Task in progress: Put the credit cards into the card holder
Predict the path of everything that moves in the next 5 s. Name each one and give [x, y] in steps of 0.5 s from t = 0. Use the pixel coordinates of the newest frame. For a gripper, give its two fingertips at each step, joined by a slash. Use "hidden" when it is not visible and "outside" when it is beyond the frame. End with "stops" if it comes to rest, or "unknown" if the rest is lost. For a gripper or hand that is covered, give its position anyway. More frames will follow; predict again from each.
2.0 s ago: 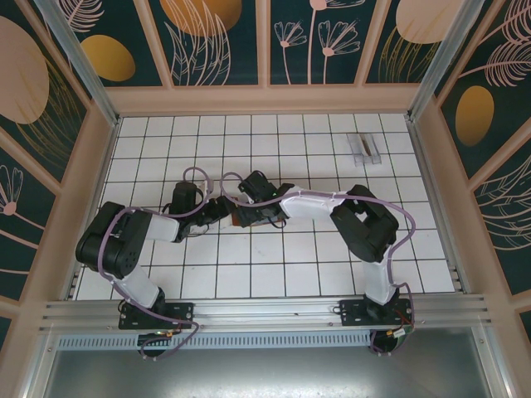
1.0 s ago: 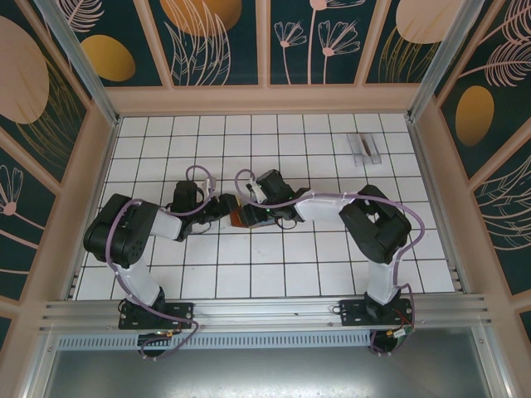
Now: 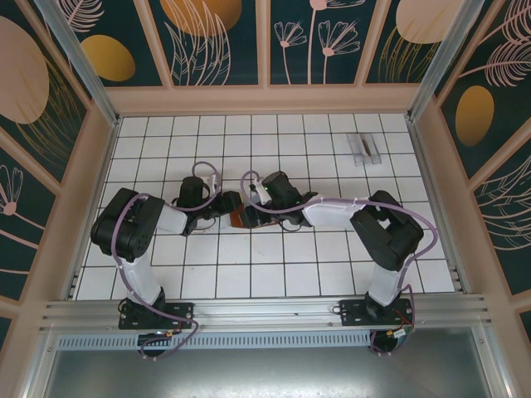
robot's left gripper: [237, 202]/[243, 199] [237, 201]/[243, 199] [237, 201]/[243, 199] [237, 201]/[243, 199] [237, 201]/[243, 199] [237, 201]/[243, 199] [235, 201]/[243, 196] [214, 200]/[226, 191] [217, 199]/[230, 191] [222, 201]/[230, 197] [231, 210]/[233, 208]
robot's right gripper: [243, 217]/[261, 209] [247, 211]/[266, 203] [243, 204]/[263, 197] [245, 210]/[265, 203] [249, 210]/[268, 203] [252, 210]/[268, 204] [240, 210]/[253, 205] [229, 217]/[240, 212] [233, 212]/[244, 207] [243, 213]/[254, 210] [239, 217]/[246, 216]

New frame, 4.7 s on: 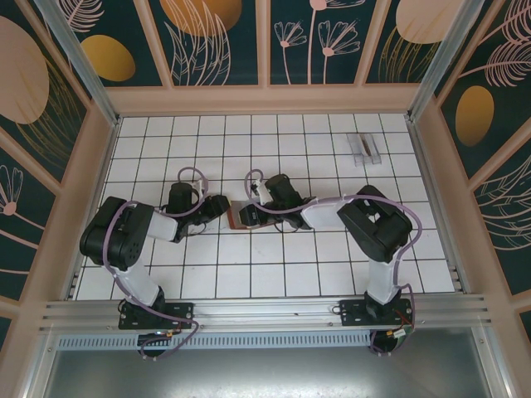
clear plastic card stand: [363, 148] [363, 148] [363, 148] [363, 148] [363, 148] [363, 148] [363, 148] [360, 150] [336, 158] [321, 163] [321, 163]
robot's left gripper: [226, 206]/[231, 203] [232, 211]/[234, 210] [233, 212]/[235, 210] [222, 208]/[233, 200] [201, 209]/[217, 202] [195, 207]/[213, 200] stops
robot's right gripper: [240, 217]/[250, 214] [240, 217]/[245, 216] [238, 218]/[245, 216] [249, 199]/[258, 196] [334, 134]/[354, 139] [358, 138]/[376, 142] [343, 141]/[358, 142] [344, 148]/[352, 148] [323, 159]/[327, 159] [301, 154]/[314, 153] [316, 155]/[329, 155]

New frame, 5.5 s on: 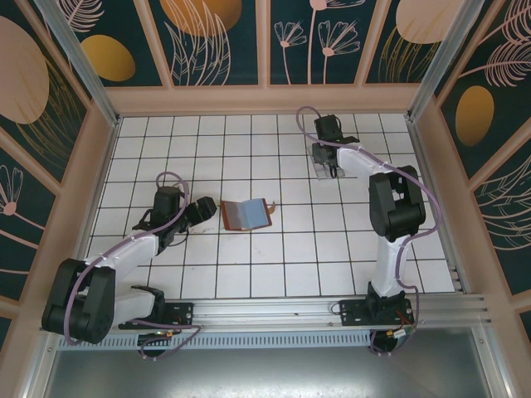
robot's left gripper: [195, 212]/[212, 204] [196, 214]/[213, 206] [196, 213]/[213, 205] [196, 213]/[213, 205] [196, 213]/[214, 205] [196, 214]/[214, 206] [200, 214]/[217, 206] [210, 213]/[226, 208] [221, 220]/[225, 219] stops
robot's right gripper: [322, 154]/[333, 154] [325, 153]/[336, 152] [319, 156]/[333, 154] [326, 158]/[337, 157] [331, 156]/[341, 155] [335, 154]/[337, 154] [334, 149]/[334, 149] [297, 172]/[298, 172] [269, 211]/[269, 211] [262, 218]/[262, 218] [259, 211]/[259, 211]

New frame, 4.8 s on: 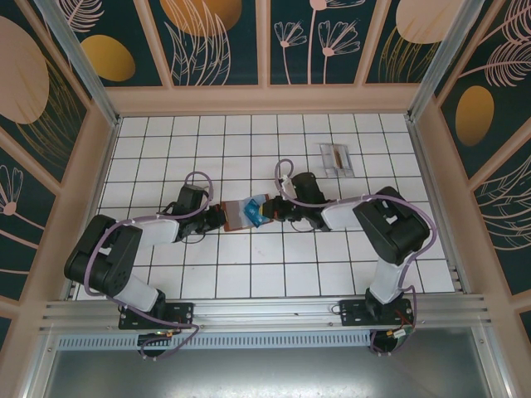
blue credit card: [255, 212] [253, 213] [254, 213] [253, 212] [249, 211] [246, 211] stops
robot's right gripper: [260, 211]/[260, 211] [259, 211]/[259, 211] [262, 210]/[262, 211] [256, 211]/[257, 211] [255, 208]/[256, 208] [251, 209]/[251, 210] [251, 208]/[252, 208] [251, 206]/[251, 207] [250, 207]/[250, 207] [247, 208]/[249, 209] [244, 203]/[252, 205]

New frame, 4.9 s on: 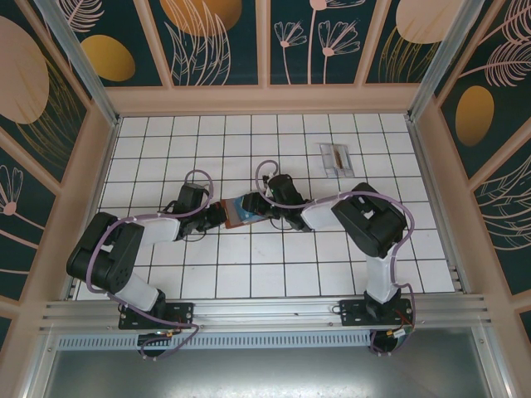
blue credit card: [244, 208] [241, 209] [238, 210] [236, 210] [233, 212] stops
robot's left gripper: [225, 216]/[225, 215] [225, 215]/[226, 215] [226, 215]/[226, 215] [225, 214]/[225, 214] [222, 216]/[224, 215] [213, 217]/[224, 213] [215, 215]/[220, 213] stops
robot's right gripper: [244, 203]/[252, 205] [243, 205]/[250, 206] [240, 207]/[248, 207] [244, 206]/[247, 206] [240, 208]/[241, 208] [241, 207]/[247, 205] [251, 198]/[261, 195] [252, 210]/[262, 207] [251, 212]/[258, 210] [249, 210]/[257, 208] [245, 206]/[250, 204]

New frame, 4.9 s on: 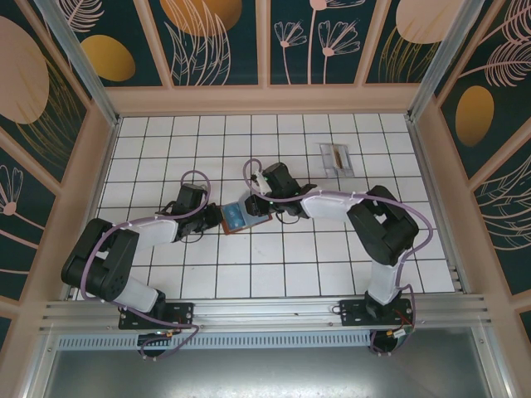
robot's left gripper: [218, 216]/[221, 215] [218, 213]/[220, 212] [218, 215]/[220, 214] [215, 213]/[226, 210] [215, 204]/[232, 198] [220, 197]/[238, 191] [221, 204]/[232, 201] [215, 213]/[225, 210] [214, 213]/[225, 210] [214, 211]/[226, 208] [212, 211]/[228, 207]
robot's right gripper: [247, 207]/[253, 205] [244, 208]/[247, 207] [242, 211]/[247, 210] [242, 214]/[249, 212] [240, 212]/[250, 210] [240, 213]/[251, 211] [240, 213]/[251, 210] [241, 211]/[252, 209] [249, 201]/[260, 201] [259, 197]/[272, 196] [304, 149]/[325, 149]

